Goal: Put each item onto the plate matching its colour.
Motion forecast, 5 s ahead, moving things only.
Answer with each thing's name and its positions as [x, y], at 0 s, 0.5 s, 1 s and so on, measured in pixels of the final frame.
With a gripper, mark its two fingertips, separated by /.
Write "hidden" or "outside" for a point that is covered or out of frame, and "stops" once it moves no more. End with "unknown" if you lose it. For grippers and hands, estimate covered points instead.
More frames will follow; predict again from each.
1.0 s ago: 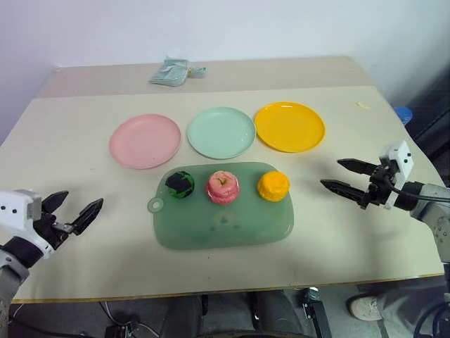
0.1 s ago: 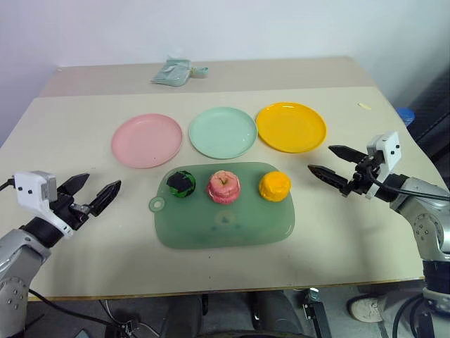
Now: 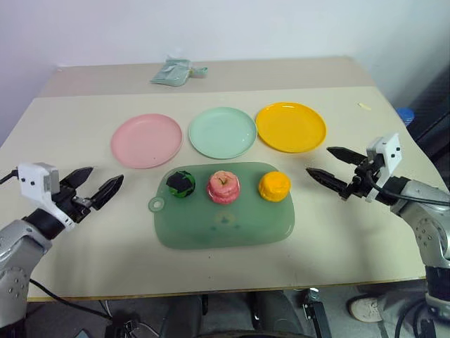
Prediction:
green and black cake: [181, 184] [181, 184] [180, 180] [207, 127] [215, 132] stops
pink apple-shaped cake: [223, 187] [223, 187] [223, 187] [223, 187] [223, 187] [225, 176] [155, 128] [145, 140] stops
yellow round cake: [274, 186] [274, 186] [274, 186] [274, 186] [274, 186] [274, 186] [274, 186] [273, 184] [273, 180] [281, 129] [278, 130]
left gripper: [93, 168]/[123, 175] [139, 171]/[159, 186] [179, 173]/[191, 187] [209, 117]/[218, 132] [207, 130]/[222, 152] [215, 151]/[227, 172] [148, 121]/[166, 131] [156, 146]/[175, 161] [199, 187]/[214, 220] [195, 187]/[214, 215] [97, 174]/[128, 185]
right gripper: [326, 148]/[306, 168] [300, 161]/[284, 188] [280, 173]/[266, 205] [276, 168]/[261, 200] [281, 170]/[264, 201] [278, 168]/[261, 199] [279, 168]/[263, 199] [277, 163]/[260, 189] [278, 167]/[260, 185] [285, 118]/[269, 130] [332, 146]/[309, 163]

